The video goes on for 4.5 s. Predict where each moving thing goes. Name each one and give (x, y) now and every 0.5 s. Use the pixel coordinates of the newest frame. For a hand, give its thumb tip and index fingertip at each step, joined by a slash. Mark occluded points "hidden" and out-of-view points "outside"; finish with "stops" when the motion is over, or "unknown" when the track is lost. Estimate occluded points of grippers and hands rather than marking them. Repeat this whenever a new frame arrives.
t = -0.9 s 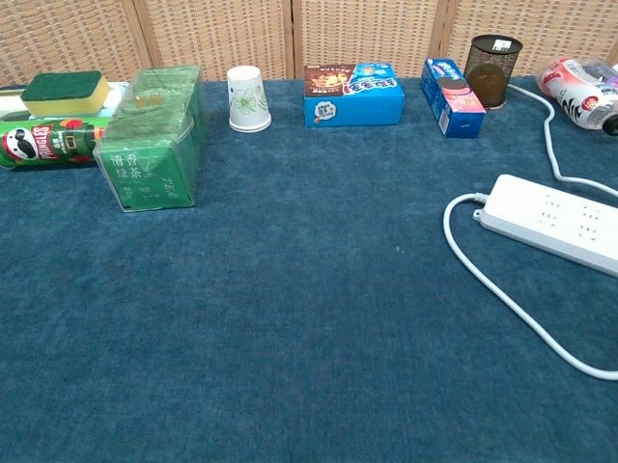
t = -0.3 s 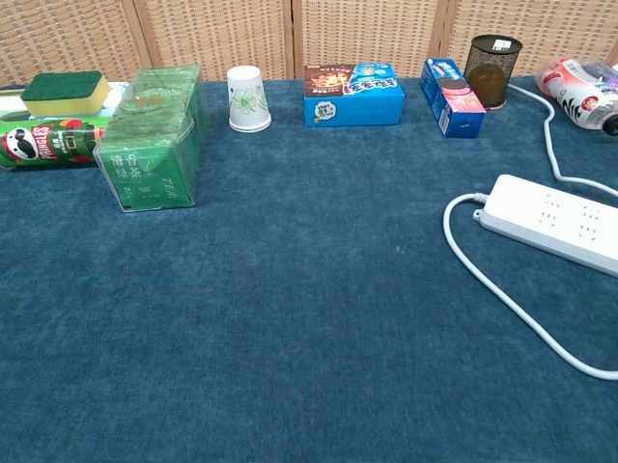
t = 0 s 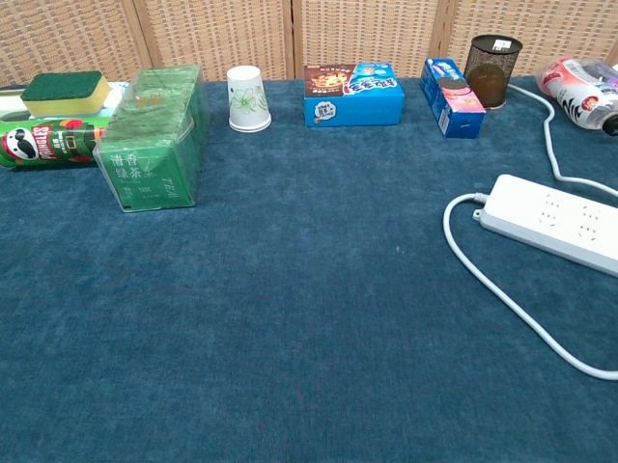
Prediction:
right robot hand: outside (615, 129)/(549, 115) (552, 163)/(507, 161) (556, 182)/(515, 181) (559, 192)/(521, 191) (562, 196)/(524, 196) (561, 199)/(524, 199) (560, 195)/(525, 196) (578, 140)/(532, 113) outside

